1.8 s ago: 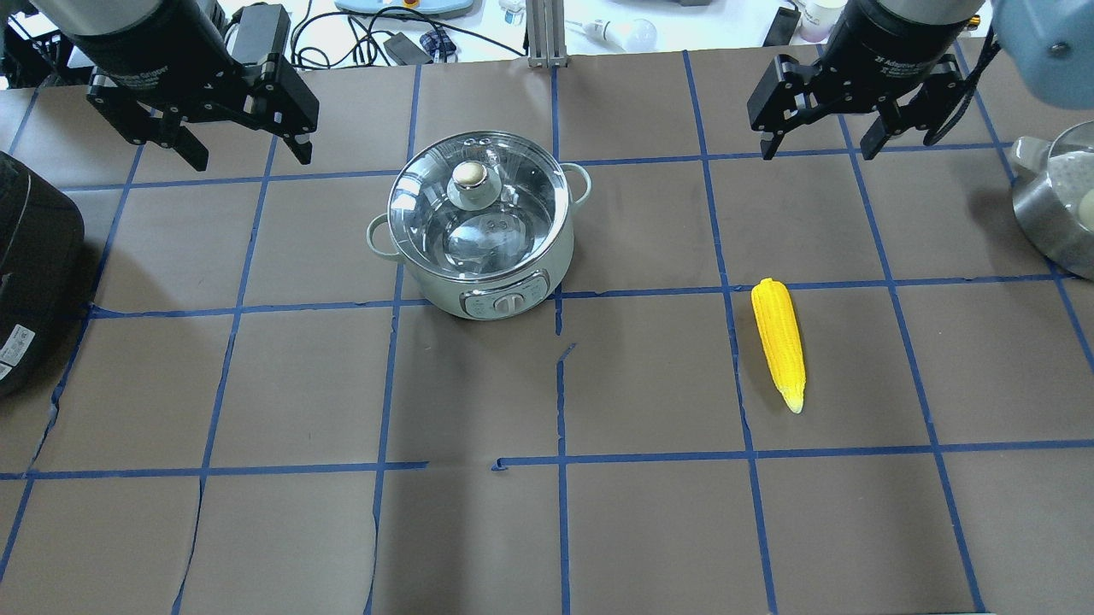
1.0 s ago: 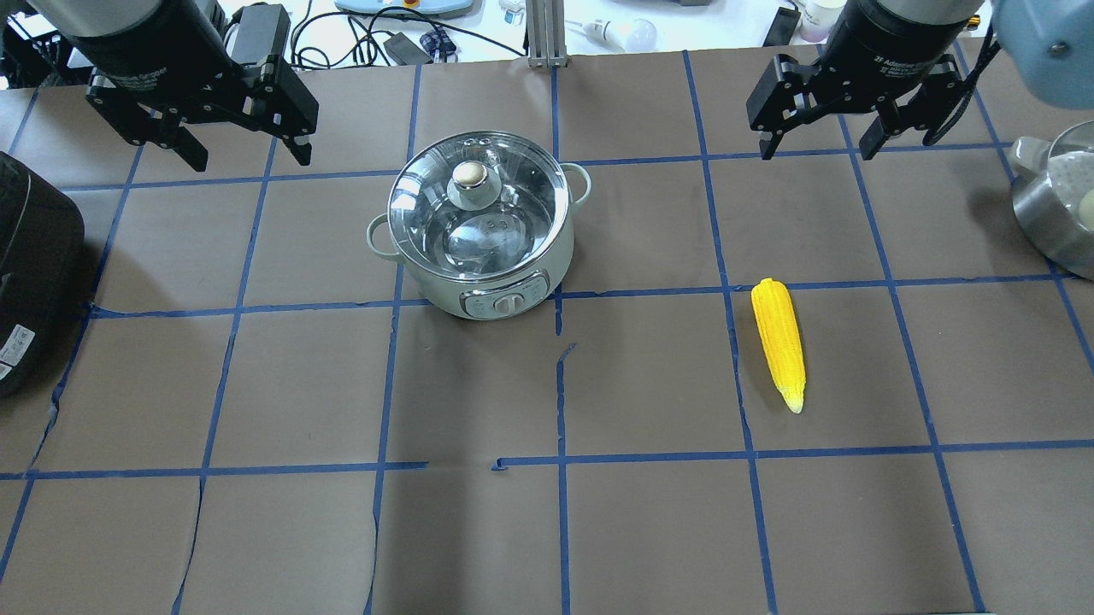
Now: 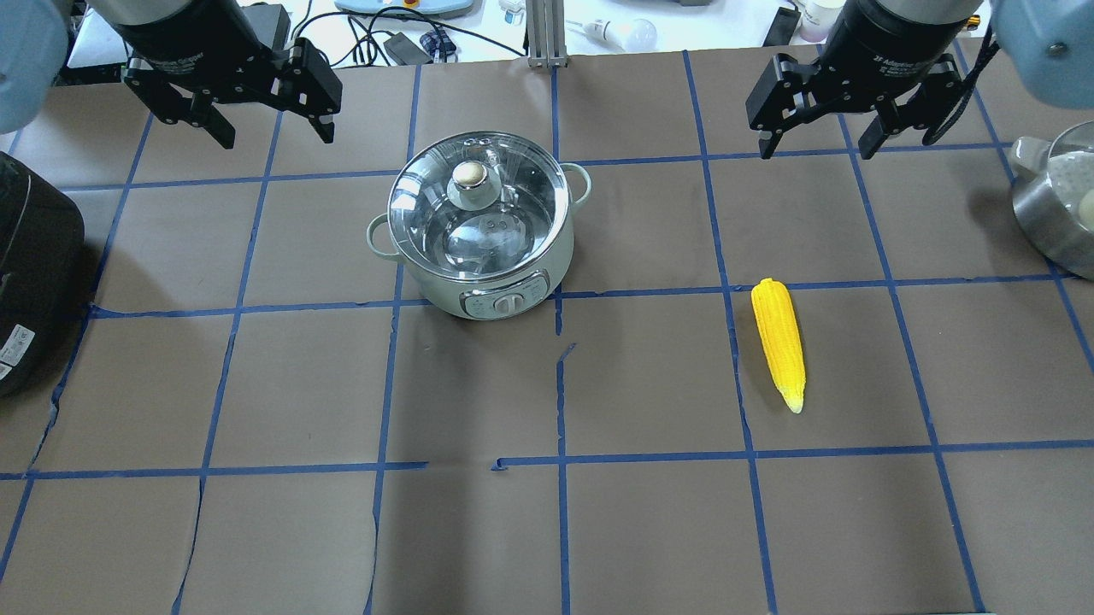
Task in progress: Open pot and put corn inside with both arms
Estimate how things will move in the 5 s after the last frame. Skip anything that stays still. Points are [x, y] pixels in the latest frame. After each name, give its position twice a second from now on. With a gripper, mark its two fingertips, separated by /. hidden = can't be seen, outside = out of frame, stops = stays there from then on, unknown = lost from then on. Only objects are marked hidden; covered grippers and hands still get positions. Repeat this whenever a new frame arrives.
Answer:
glass pot lid: [479, 205] [479, 205] [479, 205] [479, 205] [479, 205] [479, 205] [478, 205] [475, 203] [431, 178] [364, 187] [294, 233]
robot's left gripper: [237, 141]/[328, 135] [310, 130]/[394, 120] [381, 147]/[456, 137] [410, 152]/[479, 143] [423, 166]/[488, 158] [433, 178]/[497, 169] [445, 189]/[494, 182] [451, 189]/[487, 184] [427, 162]/[465, 157] [291, 140]/[330, 142] [201, 208]/[236, 210]

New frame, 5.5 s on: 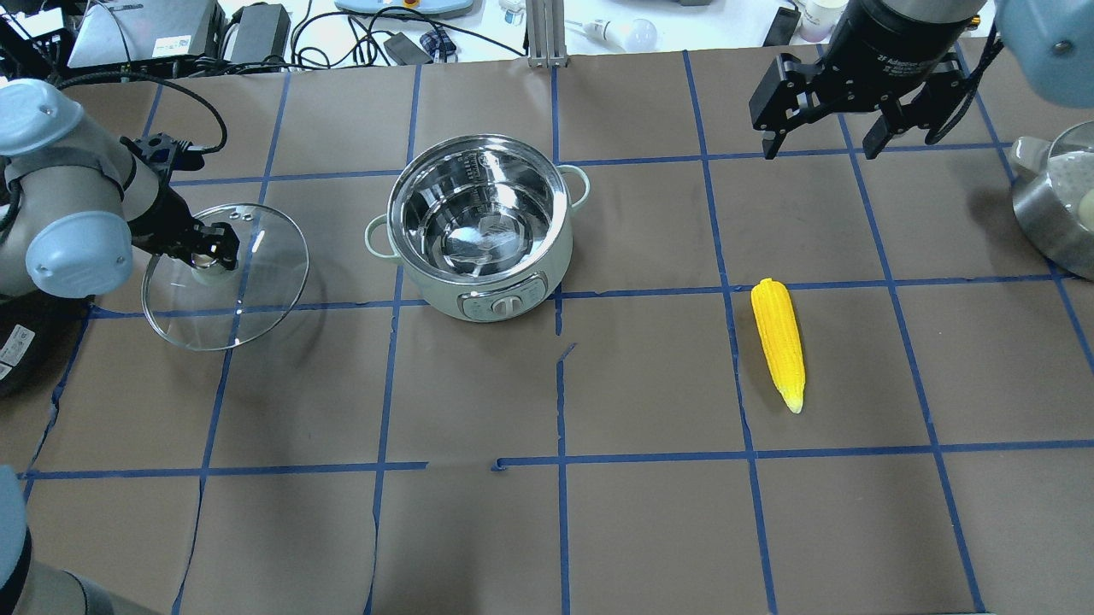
glass pot lid: [226, 277] [233, 290] [238, 299] stops
yellow corn cob: [779, 343] [779, 343] [779, 343] [779, 343] [779, 343] [779, 343] [779, 343] [779, 343] [779, 343] [774, 325] [765, 293]
robot's left gripper: [199, 260]/[231, 261] [210, 280]/[240, 280] [207, 282]/[238, 282] [198, 277]/[236, 277] [187, 245]/[237, 248] [208, 197]/[272, 192] [269, 186]/[349, 181] [304, 213]/[384, 210] [261, 201]/[352, 202] [262, 169]/[354, 166] [245, 139]/[338, 132]
robot's right gripper: [772, 149]/[865, 150] [772, 149]/[865, 150] [772, 149]/[865, 150] [772, 149]/[865, 150] [767, 163]/[858, 165] [756, 219]/[839, 218] [769, 287]/[843, 278] [782, 329]/[849, 323] [757, 335]/[820, 330] [765, 339]/[796, 337] [765, 299]/[788, 297]

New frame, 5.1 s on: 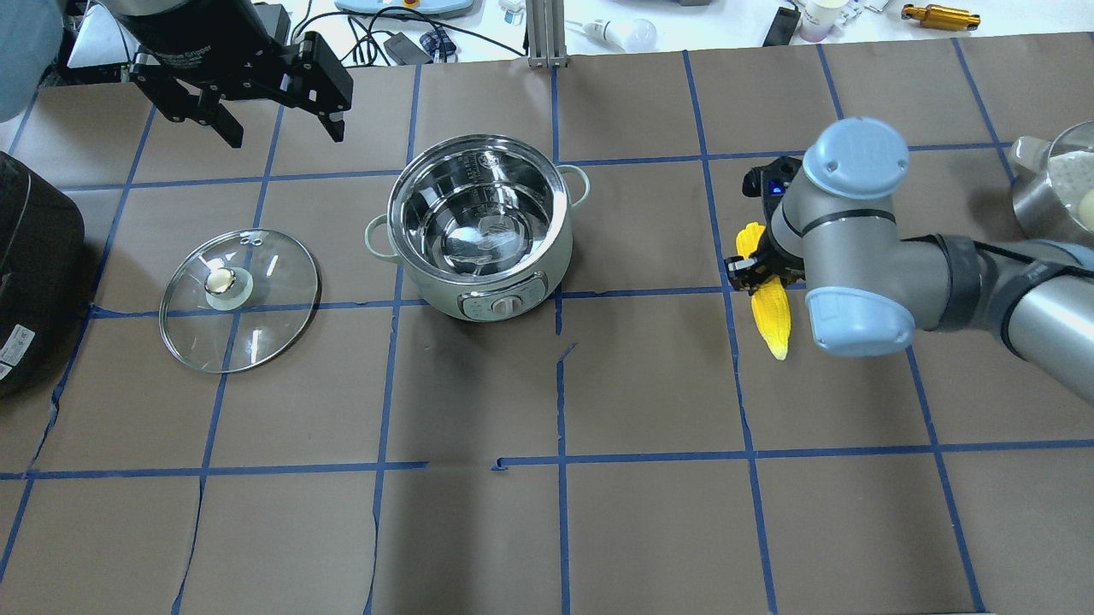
yellow corn cob: [764, 289] [667, 210] [525, 209] [466, 230] [459, 231] [468, 227] stops
robot's right gripper: [758, 287]/[781, 285] [655, 191]/[680, 190] [506, 184]/[530, 186] [461, 217]/[484, 218] [457, 213]/[480, 214] [446, 196]/[498, 198] [500, 188]/[576, 188] [665, 193]/[758, 192] [736, 184]/[831, 190] stops

